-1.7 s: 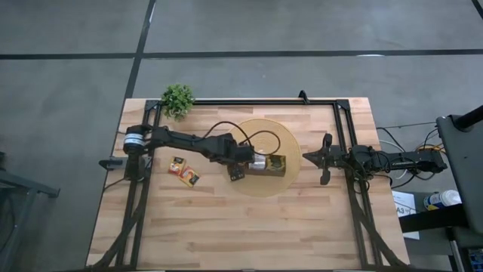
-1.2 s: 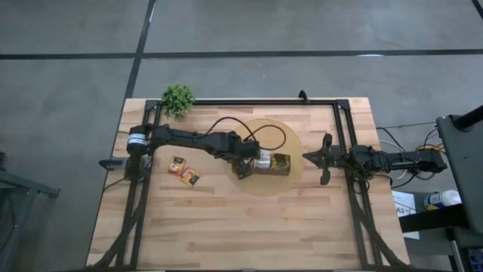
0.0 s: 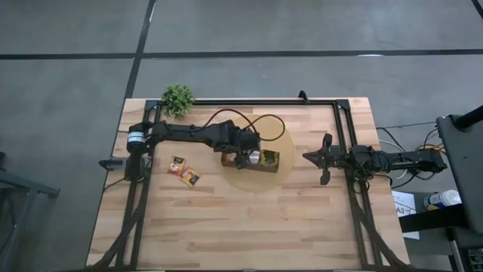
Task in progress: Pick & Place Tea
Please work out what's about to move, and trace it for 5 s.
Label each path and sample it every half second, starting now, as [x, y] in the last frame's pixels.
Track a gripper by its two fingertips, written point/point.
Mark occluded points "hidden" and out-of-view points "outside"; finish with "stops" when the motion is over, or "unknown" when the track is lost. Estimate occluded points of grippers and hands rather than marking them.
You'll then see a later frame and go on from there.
wooden tea box: [250, 159] [250, 159] [243, 158] [240, 158] [240, 157] [246, 156] [251, 156] [255, 155] stops
robot's left gripper: [235, 136]/[242, 151] [229, 141]/[235, 156] [224, 141]/[230, 156] [219, 139]/[224, 155] [217, 143]/[222, 157] [227, 142]/[233, 157] [230, 134]/[237, 149] [211, 141]/[221, 154] [199, 149]/[212, 160] [177, 156]/[185, 170] [172, 157]/[175, 172]

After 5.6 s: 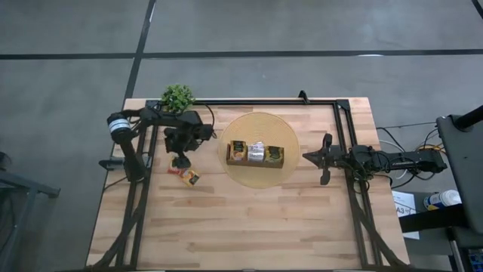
orange tea packet: [177, 165] [177, 165] [177, 165] [175, 164] [174, 161] [180, 153] [200, 148] [226, 151] [241, 153] hidden hidden
robot's left gripper: [170, 153]/[174, 166] [181, 151]/[185, 163] [180, 154]/[183, 167] [178, 157]/[181, 168] [178, 158]/[179, 162] [182, 153]/[182, 153] [203, 140]/[203, 140] [232, 139]/[232, 139] [239, 143]/[239, 143] [239, 145]/[239, 145] [238, 150]/[238, 150]

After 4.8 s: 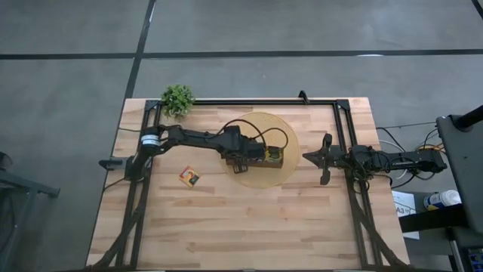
robot's left gripper: [238, 147]/[238, 147] [240, 148]/[240, 152] [240, 144]/[242, 156] [240, 142]/[242, 153] [241, 133]/[243, 145] [221, 138]/[224, 150] [210, 158]/[217, 168] [188, 177]/[196, 185] [194, 180]/[201, 189] [194, 175]/[201, 183] [192, 178]/[199, 185]

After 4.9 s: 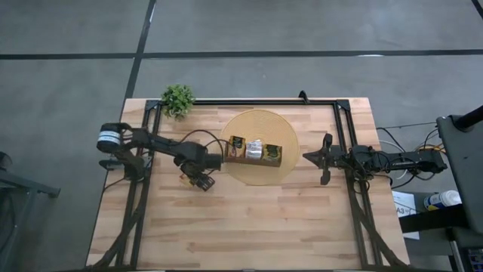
orange tea packet: [189, 177] [192, 175] [201, 169] [216, 155] [225, 149] [228, 149] [232, 149] [232, 149] [232, 148] [232, 147] hidden
robot's left gripper: [193, 177]/[201, 185] [195, 180]/[195, 180] [207, 172]/[207, 172] [219, 152]/[219, 152] [225, 138]/[225, 138] [237, 137]/[237, 137] [235, 140]/[235, 140] [233, 138]/[233, 138] [234, 142]/[236, 136] [234, 136]/[239, 131] [238, 135]/[243, 143]

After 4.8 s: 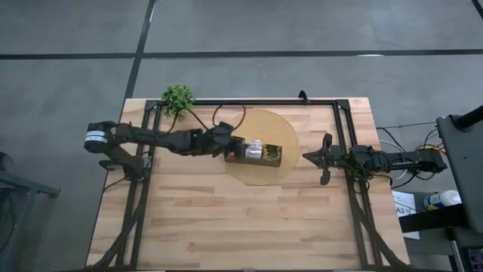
robot's left gripper: [241, 140]/[247, 142] [234, 134]/[236, 144] [238, 142]/[238, 151] [235, 139]/[234, 147] [241, 145]/[240, 154] [242, 147]/[241, 156] [237, 135]/[239, 144] [242, 157]/[240, 165] [223, 149]/[222, 158] [189, 144]/[187, 151] [172, 136]/[170, 144]

